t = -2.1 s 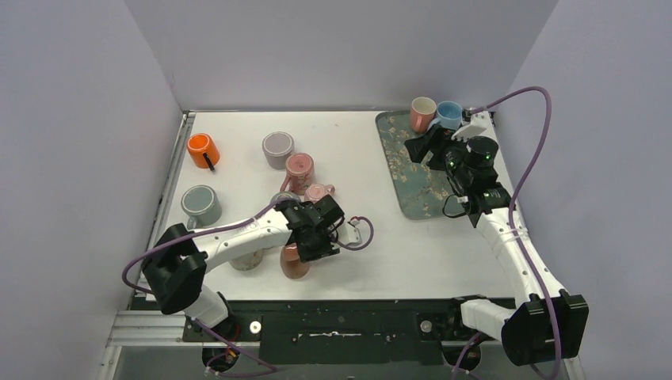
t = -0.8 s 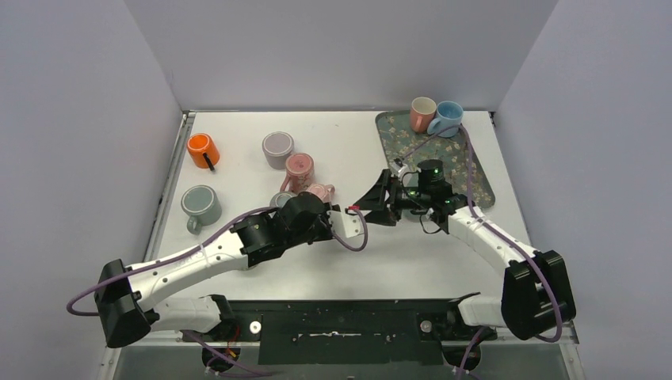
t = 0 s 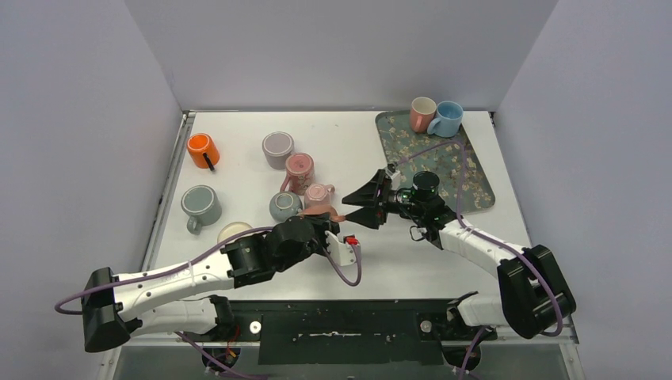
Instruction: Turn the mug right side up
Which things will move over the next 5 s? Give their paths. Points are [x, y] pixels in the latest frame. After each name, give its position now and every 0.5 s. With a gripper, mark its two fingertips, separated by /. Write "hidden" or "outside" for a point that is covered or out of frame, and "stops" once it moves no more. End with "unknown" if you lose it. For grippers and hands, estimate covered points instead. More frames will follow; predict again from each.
terracotta patterned mug: [321, 218] [329, 225] [345, 238] [357, 240] [358, 238] [360, 231] [377, 207] [411, 176] [416, 162] [409, 149] [405, 138]
left gripper: [333, 217]/[329, 222] [337, 217]/[334, 223] [346, 221]/[343, 230] [354, 217]/[347, 230] [354, 213]/[347, 226] [351, 208]/[353, 228] [343, 202]/[357, 231] [332, 200]/[349, 224] [322, 210]/[339, 233] [318, 218]/[335, 242] [317, 218]/[334, 242]
right gripper: [342, 200]/[344, 217] [338, 209]/[350, 222] [362, 198]/[370, 204] [364, 206]/[361, 220] [365, 210]/[361, 220] [365, 207]/[363, 214] [379, 188]/[379, 193] [408, 160]/[412, 166] [407, 149]/[412, 153] [400, 137]/[405, 141] [396, 129]/[402, 132]

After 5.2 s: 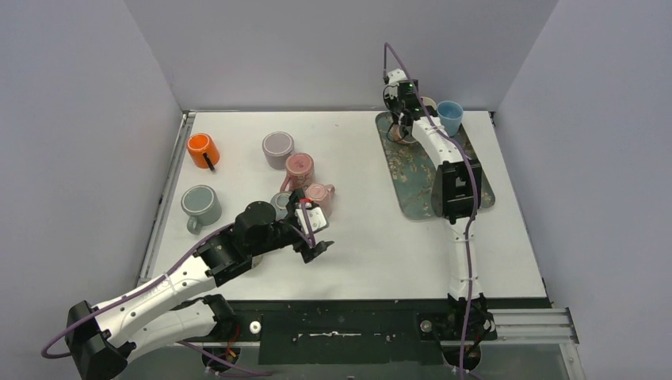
terracotta patterned mug: [403, 133] [400, 131] [397, 128] [393, 125] [385, 123] hidden hidden hidden [390, 126] [394, 141] [400, 162]
left gripper: [317, 218]/[334, 242] [317, 218]/[335, 244] [317, 218]/[335, 243] [317, 218]/[334, 242] [316, 215]/[332, 239] [316, 202]/[329, 219] [312, 188]/[324, 194] [305, 180]/[318, 180] [304, 166]/[317, 164] [304, 169]/[317, 167] [303, 176]/[315, 174]
right gripper: [395, 125]/[401, 128] [389, 121]/[399, 125] [382, 118]/[399, 121] [380, 115]/[397, 117] [380, 112]/[395, 116] [365, 121]/[379, 125] [368, 133]/[381, 135] [375, 138]/[387, 139] [381, 138]/[393, 144] [387, 148]/[400, 154] [393, 163]/[407, 164]

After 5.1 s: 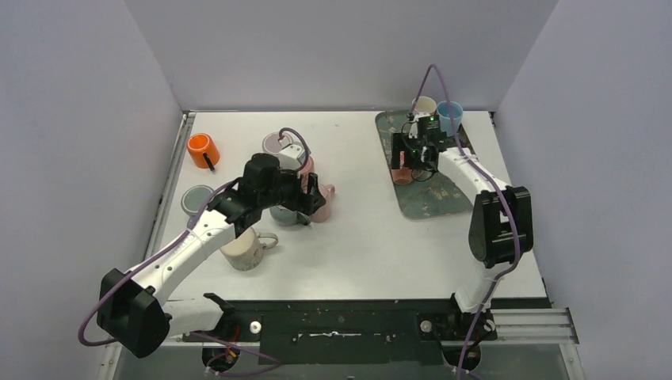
terracotta patterned mug: [402, 168] [403, 167] [403, 166] [403, 166] [403, 166] [403, 162] [405, 151] [402, 153] [401, 169] [402, 185] hidden
left gripper: [302, 177]/[315, 176] [302, 188]/[317, 198] [301, 196]/[317, 216] [297, 197]/[314, 214] [295, 197]/[311, 213] [293, 197]/[310, 213] [292, 197]/[310, 213] [292, 197]/[310, 212] [296, 192]/[314, 207] [326, 128]/[345, 158] [350, 127]/[370, 157]
right gripper: [395, 167]/[410, 167] [408, 162]/[417, 167] [418, 157]/[423, 167] [416, 154]/[420, 170] [414, 153]/[418, 171] [414, 150]/[419, 166] [414, 143]/[420, 157] [409, 146]/[415, 156] [399, 159]/[408, 165] [403, 174]/[411, 181] [408, 165]/[417, 170]

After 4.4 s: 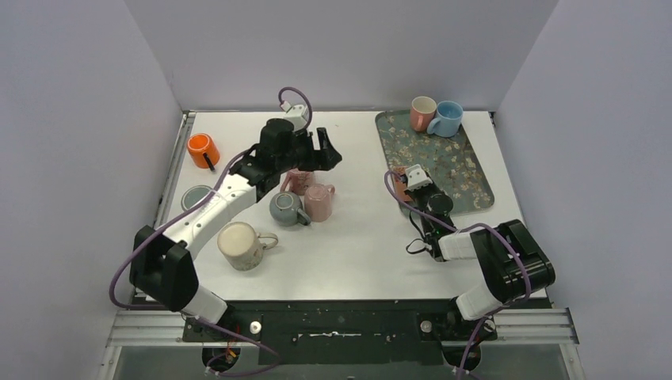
terracotta patterned mug: [402, 185] hidden [438, 193] [438, 193] [434, 192] [429, 187] [422, 179] [409, 153] [400, 126] [398, 121] [396, 120]
left gripper: [322, 128]/[341, 158] [347, 127]/[366, 157] [341, 133]/[360, 163] [320, 164]/[337, 188] [303, 183]/[319, 202] [299, 187]/[315, 204] [295, 190]/[312, 206] stops
right gripper: [402, 175]/[411, 183] [407, 167]/[417, 171] [427, 151]/[441, 155] [403, 130]/[409, 149] [388, 128]/[397, 157] [391, 128]/[400, 161] [395, 132]/[403, 164] [403, 141]/[408, 155] [405, 124]/[410, 133] [403, 116]/[408, 126] [399, 112]/[406, 124]

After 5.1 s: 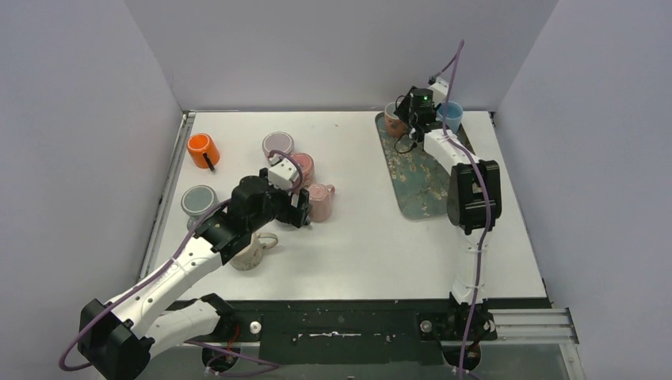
pale pink faceted mug: [319, 202] [319, 202] [319, 202] [319, 202] [325, 205] [327, 205] [329, 206] [328, 206] [326, 206] [327, 207] [335, 203]
left gripper: [295, 193]/[309, 208] [304, 186]/[318, 192] [317, 174]/[332, 176] [323, 178]/[337, 181] [326, 182]/[339, 184] [339, 166]/[352, 169] [353, 153]/[365, 157] [355, 168]/[367, 172] [343, 191]/[353, 189] [341, 196]/[347, 193] [343, 190]/[349, 187]
right gripper: [397, 111]/[406, 124] [383, 141]/[398, 153] [373, 161]/[393, 174] [376, 179]/[391, 194] [372, 180]/[389, 193] [378, 176]/[393, 189] [396, 174]/[406, 188] [400, 170]/[411, 186] [402, 170]/[411, 187] [399, 172]/[410, 189] [394, 175]/[408, 194]

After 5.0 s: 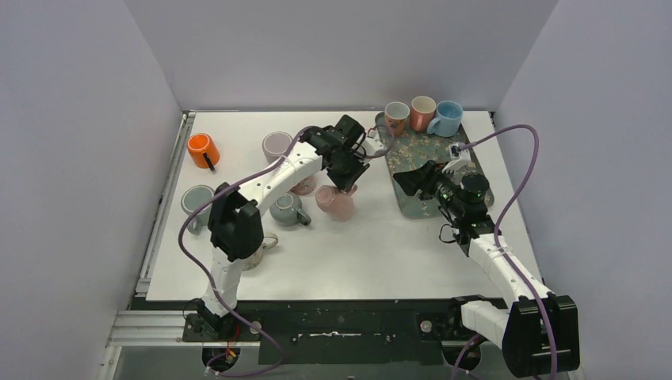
pale pink faceted mug: [336, 203] [343, 199] [346, 200] [347, 205] [347, 207] [366, 184] [419, 171] [451, 164] [467, 155] [468, 148] [465, 147]
left gripper: [343, 189]/[350, 187] [342, 185]/[350, 184] [341, 186]/[352, 184] [340, 192]/[353, 189] [335, 196]/[352, 192] [329, 176]/[344, 196] [321, 180]/[330, 204] [316, 188]/[323, 207] stops
right gripper: [394, 175]/[407, 194] [383, 178]/[392, 193] [370, 181]/[366, 189] [360, 182]/[358, 190] [356, 185]/[355, 191] [372, 167]/[375, 173] [413, 155]/[419, 159] [439, 147]/[445, 149] [459, 137]/[465, 139] [461, 131]/[469, 133] [455, 129]/[465, 131]

